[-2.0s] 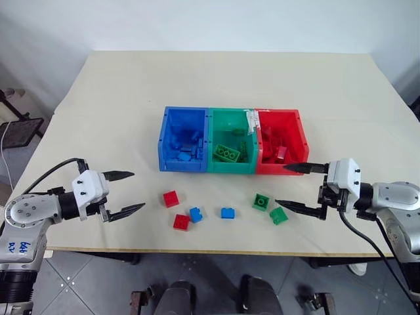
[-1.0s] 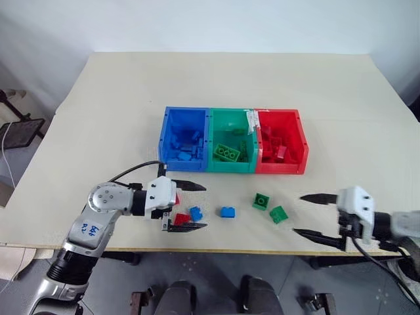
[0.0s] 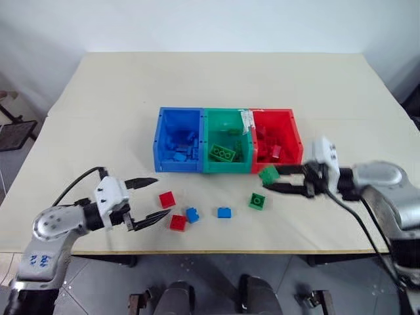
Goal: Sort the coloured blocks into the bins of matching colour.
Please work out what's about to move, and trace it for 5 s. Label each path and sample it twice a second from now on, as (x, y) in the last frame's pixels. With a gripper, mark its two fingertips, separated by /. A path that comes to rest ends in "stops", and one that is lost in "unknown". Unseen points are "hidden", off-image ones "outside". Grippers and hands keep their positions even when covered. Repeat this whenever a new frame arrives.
green block: (268, 175) (237, 135) (227, 135) (220, 133) (219, 133) (218, 133) (218, 133) (217, 133) (217, 133) (222, 133) (211, 133)
green block: (257, 201) (258, 202) (257, 202) (257, 201) (249, 181) (238, 155) (231, 134) (230, 134) (229, 134) (235, 135) hidden
blue block: (224, 213) (225, 214) (224, 213) (224, 213) (224, 213) (224, 214) (223, 214) (223, 213) (222, 213) (226, 212) (196, 154)
left gripper: (159, 180)/(171, 209) (153, 183)/(169, 213) (171, 186)/(181, 218) (194, 191)/(196, 226) (179, 185)/(187, 219) (164, 177)/(177, 209) (152, 174)/(169, 203) (163, 181)/(175, 213) (174, 189)/(181, 222) (157, 199)/(165, 232) (144, 180)/(159, 210)
right gripper: (270, 169)/(262, 186) (238, 122)/(227, 139) (268, 154)/(257, 180) (304, 198)/(298, 228) (275, 168)/(266, 194) (252, 140)/(241, 163) (237, 119)/(223, 144) (254, 154)/(248, 183) (270, 188)/(274, 223) (226, 201)/(226, 218) (201, 150)/(196, 161)

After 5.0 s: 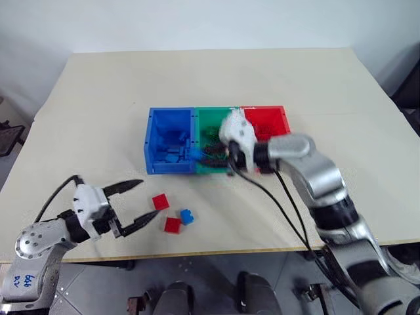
green block: (211, 133) hidden (212, 133) (218, 133) (219, 133) stops
green block: hidden hidden (224, 133) (230, 134) stops
blue block: (196, 154) (175, 147) (175, 140) (181, 139) (182, 139) stops
blue block: (186, 217) (187, 217) (187, 217) (192, 214) (196, 202) (200, 190) (195, 166) (177, 138) stops
red block: (160, 202) (161, 203) (161, 203) (166, 201) stops
left gripper: (144, 180)/(159, 210) (123, 179)/(145, 202) (127, 181)/(142, 209) (167, 191)/(171, 224) (179, 186)/(185, 211) (191, 181)/(198, 198) (193, 159)/(202, 170) (181, 118)/(197, 130) (121, 149)/(138, 173) (139, 187)/(143, 220) (181, 211)/(175, 244)
right gripper: (201, 150)/(196, 161) (192, 127)/(182, 146) (244, 158)/(237, 191) (273, 181)/(268, 216) (276, 179)/(269, 214) (279, 176)/(269, 212) (286, 165)/(270, 199) (298, 142)/(275, 176) (270, 164)/(260, 201) (255, 180)/(255, 219) (264, 194)/(263, 230)

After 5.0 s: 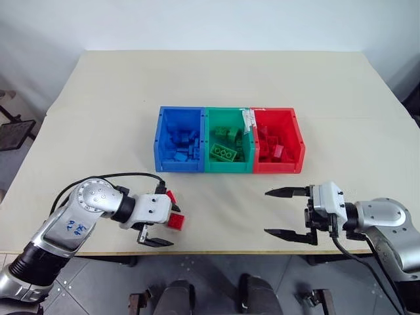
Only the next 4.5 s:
blue block: (177, 137) (181, 136) (185, 136) (179, 137) (177, 138) (179, 137) (177, 138) (181, 137) stops
red block: (175, 221) (192, 213) (291, 123) (282, 138) (279, 152) (280, 152) (278, 152) (282, 153) stops
red block: (168, 199) hidden hidden hidden (168, 199) (169, 198) (167, 199) (184, 196) (245, 162) (283, 140)
left gripper: (181, 211)/(175, 244) (195, 205)/(194, 220) (284, 116)/(295, 133) (233, 137)/(241, 162) (173, 160)/(179, 194) (110, 199)/(121, 227) (165, 187)/(173, 215) (185, 188)/(191, 205) (248, 150)/(257, 164) (290, 118)/(302, 135)
right gripper: (264, 194)/(263, 230) (279, 194)/(273, 228) (333, 175)/(305, 194) (308, 170)/(285, 195) (279, 164)/(264, 196) (258, 179)/(254, 214) (272, 189)/(269, 223) (291, 193)/(281, 226) (336, 190)/(310, 212) (367, 193)/(329, 206)

